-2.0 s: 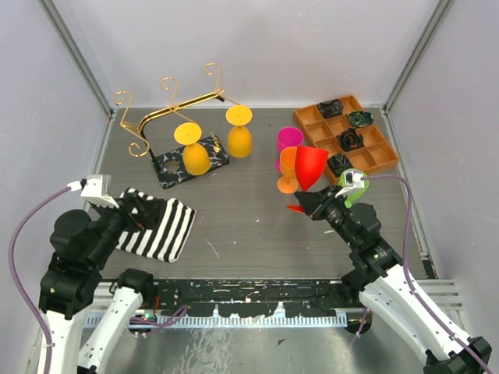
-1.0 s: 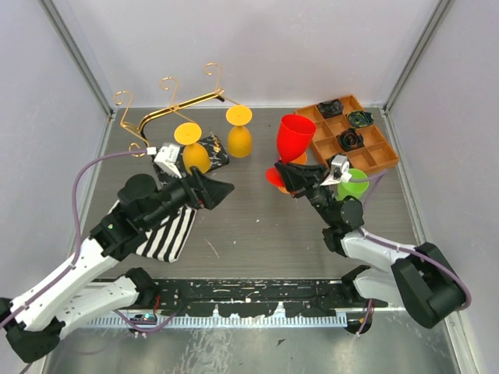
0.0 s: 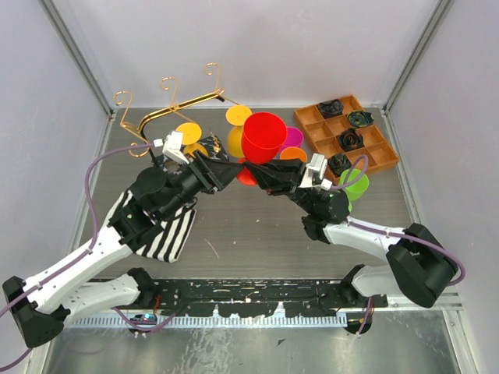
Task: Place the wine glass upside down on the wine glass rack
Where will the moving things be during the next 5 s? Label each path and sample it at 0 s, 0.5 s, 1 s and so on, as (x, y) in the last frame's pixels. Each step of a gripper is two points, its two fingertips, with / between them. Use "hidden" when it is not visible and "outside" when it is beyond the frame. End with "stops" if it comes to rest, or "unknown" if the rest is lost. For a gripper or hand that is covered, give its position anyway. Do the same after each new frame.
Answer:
red wine glass: (261, 143) (261, 143) (261, 147) (272, 165) (270, 167) (255, 165) (233, 182) (230, 195) (236, 205) (242, 208) (242, 206)
robot's left gripper: (234, 165)/(242, 163) (238, 165)/(242, 164) (241, 163)/(242, 162) (240, 164)/(240, 164) (233, 161)/(233, 161) (215, 149)/(215, 149) (198, 155)/(198, 155) (204, 164)/(204, 164) (223, 173)/(223, 173) (231, 176)/(231, 176) (232, 175)/(232, 175)
robot's right gripper: (245, 160)/(247, 156) (243, 159)/(245, 155) (241, 159)/(243, 154) (240, 170)/(248, 155) (250, 183)/(263, 165) (263, 195)/(277, 181) (267, 209)/(289, 201) (264, 203)/(283, 192) (240, 198)/(254, 187) (231, 190)/(240, 181) (230, 193)/(235, 187)

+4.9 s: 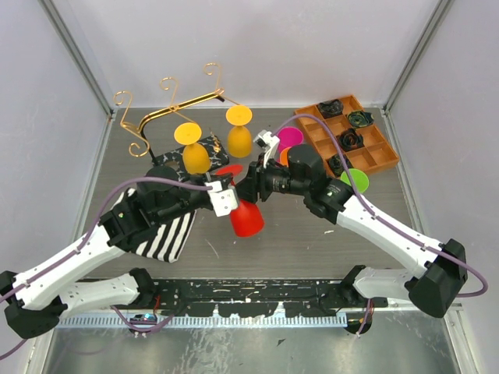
red wine glass: (242, 206) (241, 204) (241, 201) (242, 197) (244, 194) (227, 195) (201, 197) (192, 196) (204, 195) (223, 199) (231, 205)
robot's left gripper: (232, 175)/(232, 175) (231, 173)/(231, 173) (229, 169)/(231, 175) (221, 163)/(228, 178) (190, 143)/(211, 163) (127, 132)/(155, 133) (115, 145)/(138, 137) (104, 165)/(129, 158) (149, 175)/(169, 186) (172, 174)/(187, 191) (179, 191)/(188, 210)
robot's right gripper: (230, 192)/(236, 187) (228, 191)/(232, 187) (227, 190)/(230, 186) (230, 187)/(233, 185) (239, 177)/(242, 175) (224, 186)/(227, 182) (196, 192)/(198, 188) (171, 186)/(174, 182) (204, 178)/(208, 175) (215, 187)/(218, 183) (224, 194)/(226, 191)

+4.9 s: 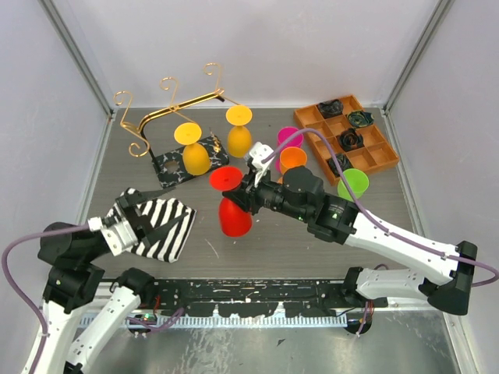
red wine glass: (232, 204) (229, 214) (222, 223) (216, 228) (221, 232) (227, 237) (233, 249) (235, 258) (235, 256) (234, 234) (231, 217)
robot's left gripper: (177, 188)/(189, 212) (195, 193)/(200, 212) (197, 187)/(202, 203) (200, 193)/(200, 195) (199, 194)/(199, 194) (203, 202)/(203, 202) (219, 212)/(219, 212) (224, 221)/(224, 221) (224, 220)/(224, 220) (216, 191)/(220, 216) (211, 182)/(222, 199)
robot's right gripper: (223, 192)/(226, 188) (219, 200)/(222, 197) (211, 210)/(213, 206) (204, 212)/(206, 209) (208, 212)/(214, 199) (248, 212)/(255, 193) (246, 222)/(249, 202) (239, 222)/(240, 211) (237, 222)/(237, 221) (247, 206)/(247, 206) (247, 183)/(247, 183)

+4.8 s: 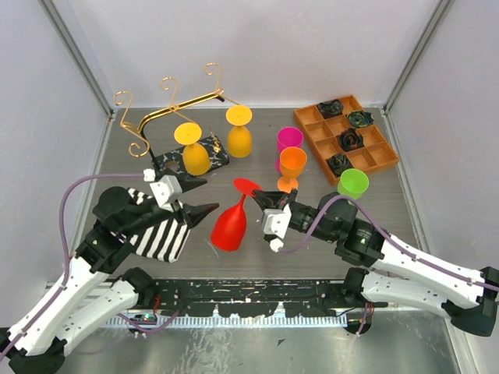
red wine glass: (233, 220) (226, 210) (219, 200) (218, 198) (216, 200) (208, 204) (192, 211) (184, 215) (181, 208) (161, 197) (142, 186)
robot's left gripper: (208, 182)/(219, 203) (216, 182)/(228, 196) (223, 177)/(234, 189) (231, 176)/(236, 183) (234, 177)/(234, 177) (224, 180)/(224, 180) (196, 187)/(196, 187) (187, 190)/(187, 190) (181, 186)/(181, 186) (173, 178)/(173, 178) (135, 167)/(135, 167)
robot's right gripper: (252, 191)/(252, 191) (241, 177)/(241, 177) (238, 173)/(238, 172) (239, 172)/(239, 171) (238, 174)/(239, 173) (235, 180)/(241, 165) (242, 184)/(252, 166) (243, 198)/(254, 182) (244, 204)/(256, 187) (242, 207)/(254, 191) (241, 209)/(252, 192)

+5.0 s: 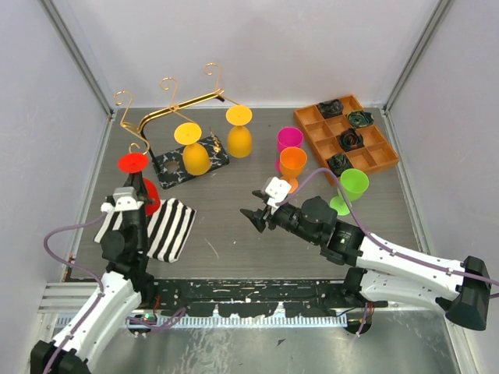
red wine glass: (142, 187) (137, 178) (134, 165) (137, 159) (142, 155) (147, 156) (154, 160) (161, 164) (163, 167) stops
yellow wine glass: (193, 150) (193, 150) (193, 150) (195, 150) (199, 149) (203, 148) (206, 147) stops
yellow wine glass: (239, 132) (239, 132) (239, 132) (241, 130) (243, 129) (246, 127) stops
robot's left gripper: (136, 167)/(136, 167) (129, 158)/(129, 158) (126, 146)/(126, 146) (129, 141)/(129, 141) (139, 136)/(139, 136) (146, 138)/(146, 138) (153, 147)/(153, 147) (161, 149)/(161, 149) (165, 155)/(165, 155) stops
robot's right gripper: (241, 209)/(252, 192) (241, 211)/(252, 195) (240, 214)/(251, 197) (240, 214)/(251, 197) (240, 214)/(251, 198) (241, 215)/(252, 198) (241, 216)/(252, 199) stops

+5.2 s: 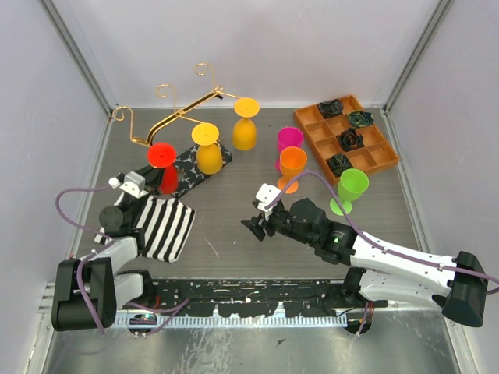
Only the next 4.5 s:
robot's left gripper: (165, 157)/(165, 157) (163, 158)/(169, 161) (160, 159)/(169, 163) (162, 160)/(173, 165) (164, 154)/(171, 158) (166, 156)/(166, 156) (165, 160)/(165, 160) (163, 165)/(163, 165) (156, 166)/(157, 166) (149, 164)/(161, 168)

